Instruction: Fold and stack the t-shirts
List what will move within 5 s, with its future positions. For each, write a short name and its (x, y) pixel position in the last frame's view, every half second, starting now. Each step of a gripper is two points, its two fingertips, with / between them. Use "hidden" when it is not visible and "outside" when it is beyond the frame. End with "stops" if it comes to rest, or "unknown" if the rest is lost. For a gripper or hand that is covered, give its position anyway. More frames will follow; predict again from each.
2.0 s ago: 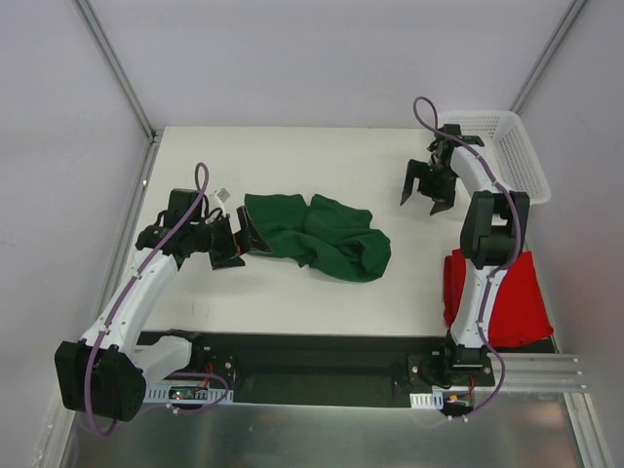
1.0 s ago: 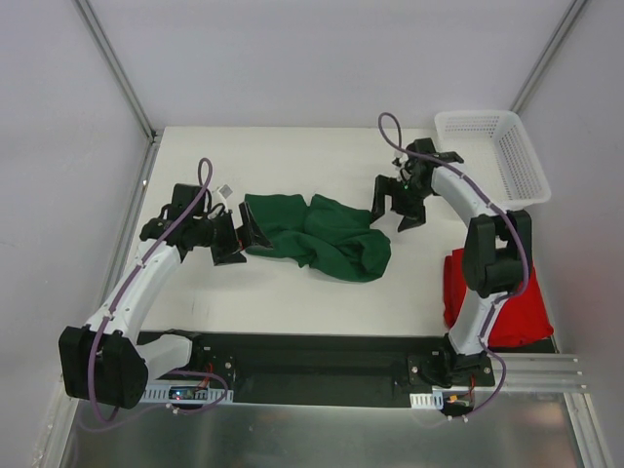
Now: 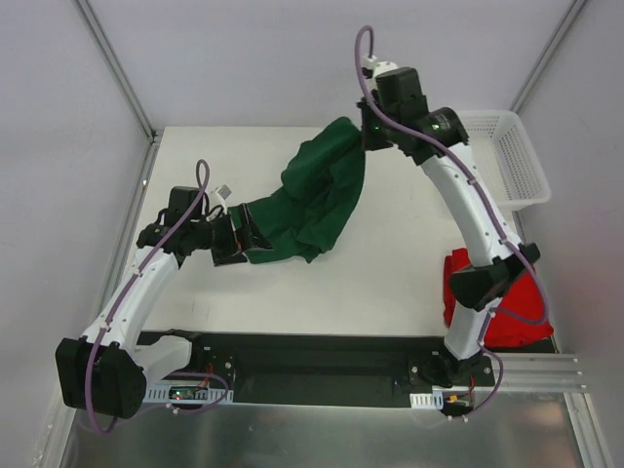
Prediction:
green t-shirt: (307, 200) (349, 218) (349, 218) (349, 218) (349, 218) (349, 218) (352, 218) (314, 195) (250, 198) (223, 200) (223, 200)
robot's left gripper: (247, 257)/(272, 245) (248, 261)/(273, 248) (265, 227)/(288, 212) (277, 217)/(298, 200) (288, 222)/(308, 205) (278, 230)/(299, 212) (290, 235)/(310, 219) (274, 147)/(275, 147) (226, 132)/(253, 116) (223, 187)/(247, 166) (208, 224)/(237, 208)
robot's right gripper: (364, 138)/(364, 138) (382, 215)/(417, 212) (363, 213)/(397, 209) (369, 218)/(403, 212) (371, 220)/(405, 213) (367, 222)/(401, 216) (367, 225)/(400, 218) (370, 230)/(403, 224) (366, 233)/(398, 228) (365, 240)/(397, 235) (363, 242)/(395, 237)

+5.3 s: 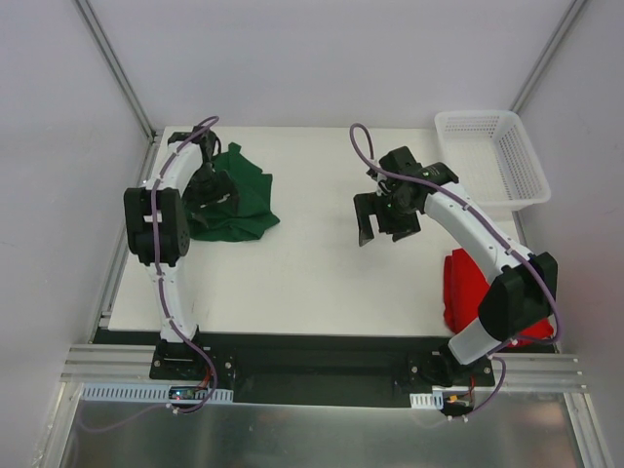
green t-shirt: (223, 200) (223, 200) (223, 200) (223, 200) (223, 200) (245, 181) (277, 240) (279, 242) (281, 238) (301, 233) (357, 231)
robot's left gripper: (208, 225)/(234, 214) (225, 202)/(228, 200) (202, 215)/(234, 209) (199, 208)/(231, 201) (216, 208)/(216, 208) (238, 124)/(248, 120) (228, 196)/(259, 180) (236, 238)/(266, 225) (235, 237)/(263, 222) (240, 242)/(268, 225) (246, 244)/(273, 227)
robot's right gripper: (361, 243)/(393, 239) (360, 244)/(391, 240) (357, 244)/(388, 240) (359, 249)/(390, 245) (358, 250)/(389, 245) (359, 252)/(390, 247) (358, 251)/(389, 247) (347, 238)/(377, 234) (342, 221)/(342, 221) (351, 140)/(351, 140) (386, 168)/(425, 166)

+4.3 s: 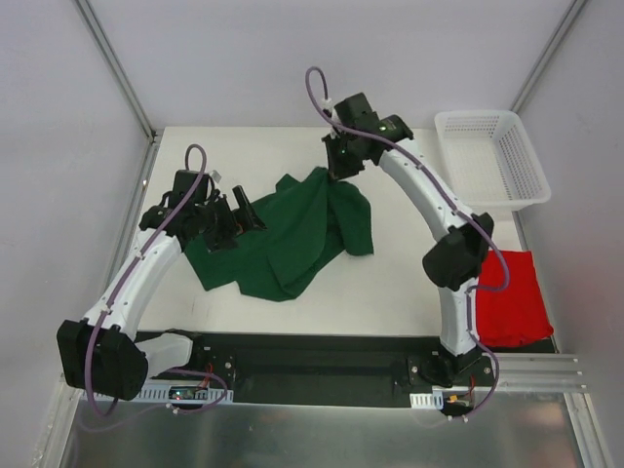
green t-shirt: (283, 234) (339, 232) (395, 229) (397, 229) (397, 229) (395, 225) (380, 204) (378, 213) (378, 213) (381, 213) (363, 213)
robot's left gripper: (238, 243)/(265, 226) (243, 242)/(270, 225) (282, 243)/(310, 229) (312, 243)/(338, 228) (331, 241)/(351, 228) (328, 231)/(329, 231) (239, 172)/(267, 153) (298, 196)/(325, 180) (304, 212)/(329, 197) (326, 216)/(331, 213) (305, 213)/(306, 212)
robot's right gripper: (331, 179)/(331, 179) (441, 102)/(491, 105) (362, 213)/(397, 208) (371, 210)/(407, 204) (376, 214)/(412, 208) (378, 213)/(413, 208) (376, 214)/(411, 210) (370, 221)/(404, 216) (376, 230)/(410, 226) stops

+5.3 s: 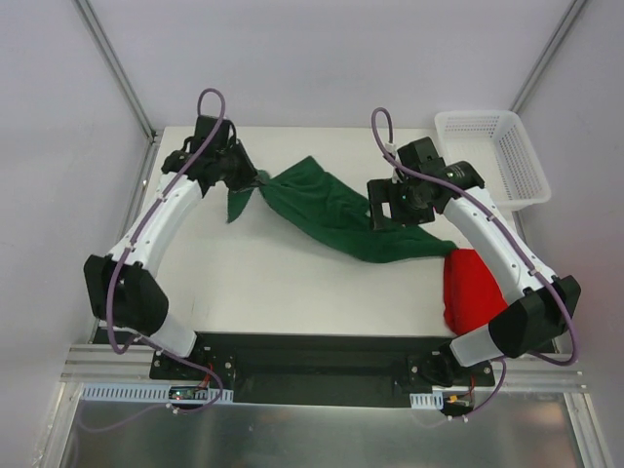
green t-shirt: (337, 213) (301, 227) stops
robot's left gripper: (265, 183)/(265, 183) (245, 212)/(275, 196) (245, 212)/(275, 197) (239, 207)/(270, 193) (232, 213)/(263, 198) (232, 215)/(263, 200) (231, 214)/(262, 200) (231, 216)/(263, 202) (243, 215)/(272, 203) (250, 221)/(278, 208) (247, 221)/(275, 208)
robot's right gripper: (372, 228)/(405, 224) (366, 226)/(399, 222) (365, 225)/(397, 222) (355, 216)/(387, 214) (348, 215)/(379, 213) (346, 216)/(377, 214) (344, 218)/(375, 215) (343, 219)/(374, 217) (348, 227)/(380, 223) (349, 246)/(379, 239) (360, 238)/(360, 238)

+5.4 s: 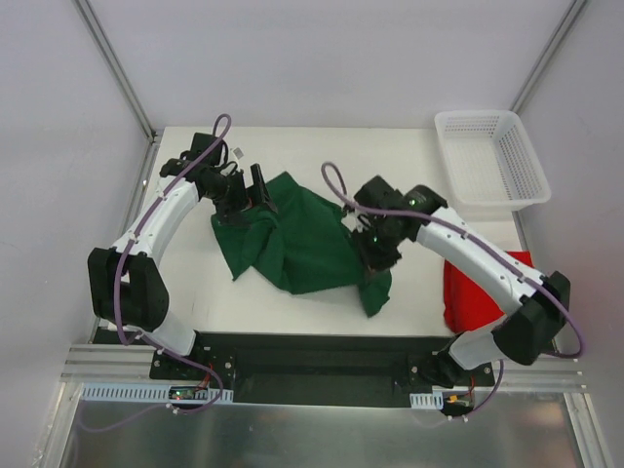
green t-shirt: (299, 240) (314, 268) (314, 268) (313, 247) (318, 237) (323, 228) (324, 221) (320, 222) (311, 223) (292, 225) (273, 226)
robot's left gripper: (248, 223)/(276, 210) (249, 223)/(277, 210) (248, 234)/(276, 220) (247, 233)/(275, 220) (249, 230)/(277, 216) (244, 223)/(273, 212) (230, 223)/(261, 215) (248, 221)/(254, 220) (214, 199)/(215, 199) (193, 211)/(227, 199) (201, 200)/(233, 188)
robot's right gripper: (365, 281)/(366, 281) (347, 260)/(378, 248) (342, 246)/(347, 245) (333, 181)/(333, 181) (364, 171)/(403, 165) (362, 226)/(397, 219) (367, 238)/(403, 230) (370, 242)/(405, 234) (366, 248)/(400, 239) (352, 241)/(385, 233) (314, 212)/(342, 209)

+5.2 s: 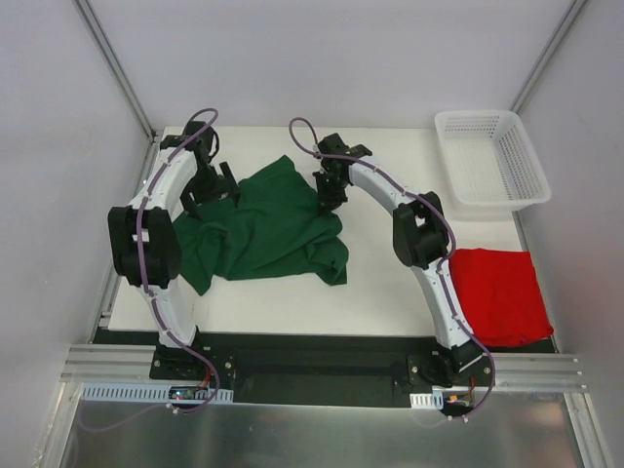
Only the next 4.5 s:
green t-shirt: (263, 227) (265, 230) (279, 258) (279, 258) (279, 258) (278, 258) (277, 260) (272, 268) (273, 293) (273, 299)
robot's left gripper: (203, 219)/(235, 206) (206, 226)/(237, 212) (208, 224)/(239, 210) (207, 225)/(238, 211) (206, 225)/(237, 211) (206, 226)/(237, 211) (205, 225)/(237, 211) (208, 194)/(239, 181) (210, 188)/(241, 175) (214, 198)/(245, 183)
robot's right gripper: (321, 213)/(323, 213) (322, 191)/(322, 191) (330, 309)/(356, 297) (323, 262)/(352, 253) (331, 231)/(360, 224) (329, 255)/(345, 250) (320, 268)/(320, 268) (305, 350)/(305, 350) (292, 388)/(312, 364) (328, 304)/(358, 288)

